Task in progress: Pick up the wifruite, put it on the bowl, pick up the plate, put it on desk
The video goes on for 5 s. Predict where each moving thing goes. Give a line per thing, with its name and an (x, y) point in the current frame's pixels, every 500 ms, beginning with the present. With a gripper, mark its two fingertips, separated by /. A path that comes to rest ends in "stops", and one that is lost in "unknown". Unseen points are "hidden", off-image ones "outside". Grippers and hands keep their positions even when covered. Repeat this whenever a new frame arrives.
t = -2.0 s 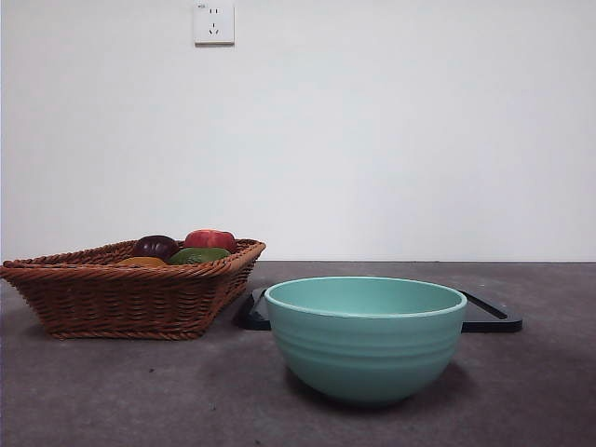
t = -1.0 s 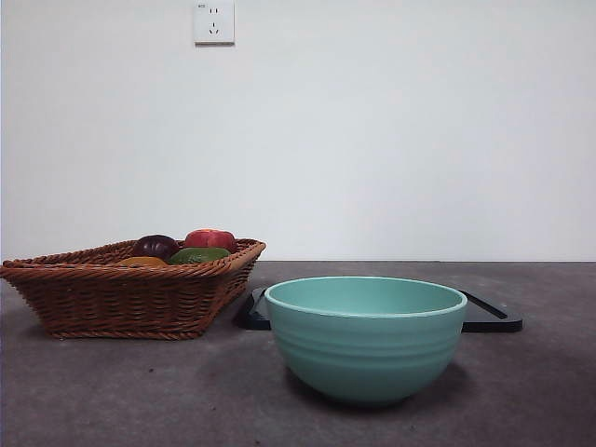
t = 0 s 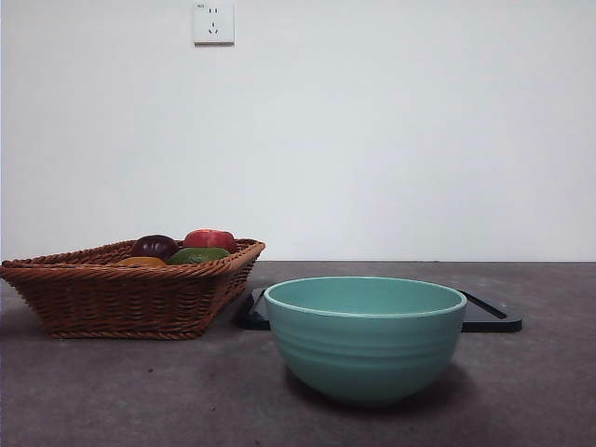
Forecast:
brown kiwifruit: (141, 280) (141, 280) (141, 280) (141, 280) (141, 280) (140, 280) (138, 280) (146, 255) (224, 134) (338, 267) (374, 333)
left gripper: outside outside outside outside (55, 128)/(128, 96) (102, 235)/(171, 229) (105, 284)/(170, 280) (125, 261)/(173, 257) (199, 135)/(262, 133) (316, 272)/(381, 288) (350, 328)/(423, 344)
right gripper: outside outside (577, 7)/(594, 51) (587, 25)/(594, 70) stops

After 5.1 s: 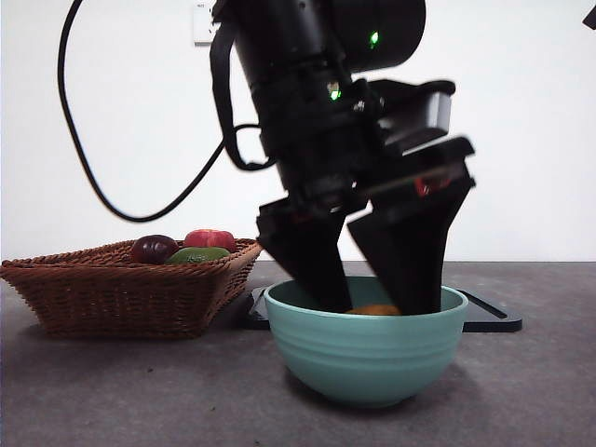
teal bowl: (366, 340) (366, 340) (366, 340) (366, 340) (366, 340) (366, 340) (358, 320) (338, 235) (365, 240) (364, 282) (364, 283)
left gripper: (352, 335)/(427, 349) (265, 53)/(328, 15) (115, 38)/(160, 0) (91, 89)/(76, 0) (87, 98)/(61, 0) (89, 96)/(63, 0) (94, 94)/(67, 0) stops
right gripper: (585, 24)/(594, 69) (585, 24)/(594, 69) (585, 25)/(594, 69) (590, 38)/(594, 82) (461, 157)/(516, 198) (391, 275)/(443, 287) (397, 288)/(416, 290) (385, 207)/(401, 211) (405, 224)/(414, 226) (402, 246)/(420, 248) (431, 140)/(465, 150)

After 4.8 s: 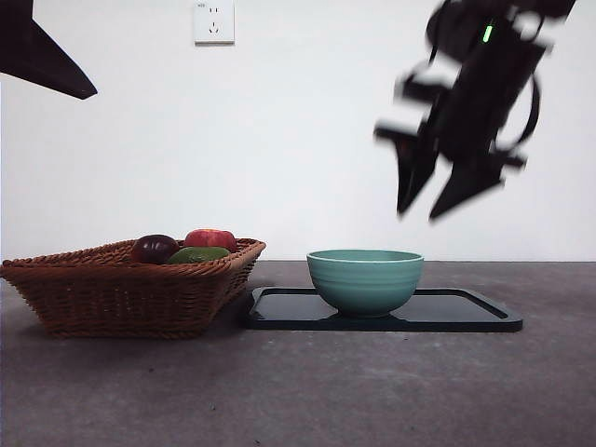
left gripper: (94, 94)/(67, 0) (94, 94)/(67, 0) (96, 93)/(69, 0) (96, 93)/(69, 0) (163, 56)/(186, 0) (291, 133)/(335, 106) (342, 209)/(386, 205) (357, 247)/(400, 253) (361, 270)/(401, 278) (361, 281)/(398, 288) (362, 283)/(391, 290)
right gripper: (400, 215)/(432, 220) (483, 16)/(520, 36) (535, 46)/(563, 88) (535, 46)/(563, 88) (535, 46)/(563, 88) (544, 35)/(571, 81) (567, 19)/(591, 65) (583, 11)/(594, 57) stops

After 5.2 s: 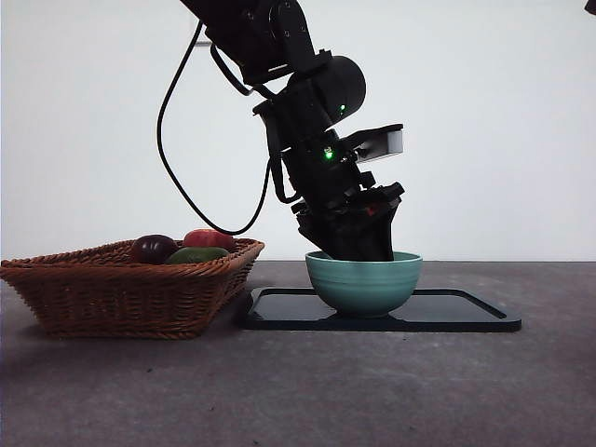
brown kiwifruit: hidden (360, 255) (321, 22) hidden (127, 181) (136, 271) (132, 279) stops
left gripper: (362, 284)/(387, 291) (346, 247)/(382, 250) (298, 16)/(346, 5) outside (106, 172)/(157, 174) (115, 265)/(167, 266) (115, 211)/(175, 200) (110, 95)/(157, 77) (99, 19)/(130, 0) stops
right gripper: (587, 10)/(594, 56) (585, 10)/(594, 56) (574, 5)/(594, 54) (567, 3)/(589, 51) (560, 0)/(579, 46) (562, 0)/(579, 47) (556, 0)/(575, 44) (548, 0)/(568, 39) (543, 0)/(563, 36) (518, 13)/(545, 48) (444, 90)/(490, 113)

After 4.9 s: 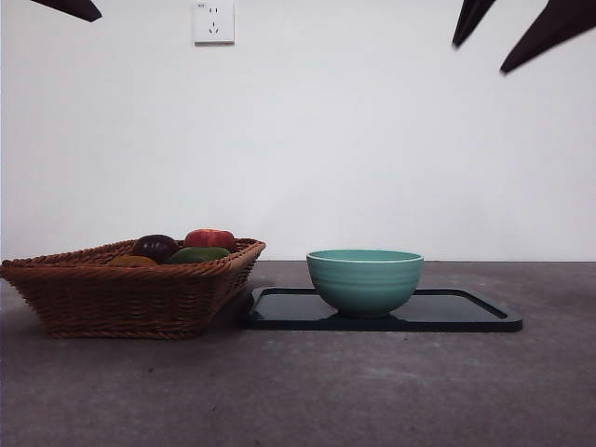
teal bowl: (364, 283) (364, 283) (364, 283) (376, 212) (389, 148) (373, 239) (363, 331) (354, 352) stops
right gripper: (455, 47)/(503, 73) (415, 198)/(459, 212) (390, 271)/(424, 279) (417, 200)/(427, 202) (436, 130)/(448, 135) (422, 208)/(440, 215) (413, 302)/(433, 307) (393, 269)/(436, 280) (412, 61)/(457, 86) (479, 0)/(523, 23) (473, 0)/(516, 17)

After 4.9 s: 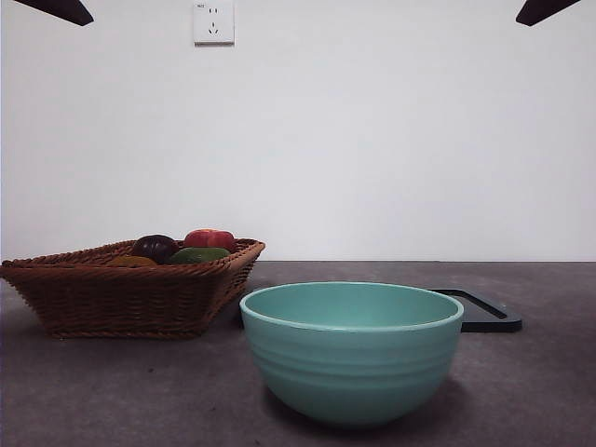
right gripper: (476, 0)/(520, 21) (463, 0)/(507, 2) stops

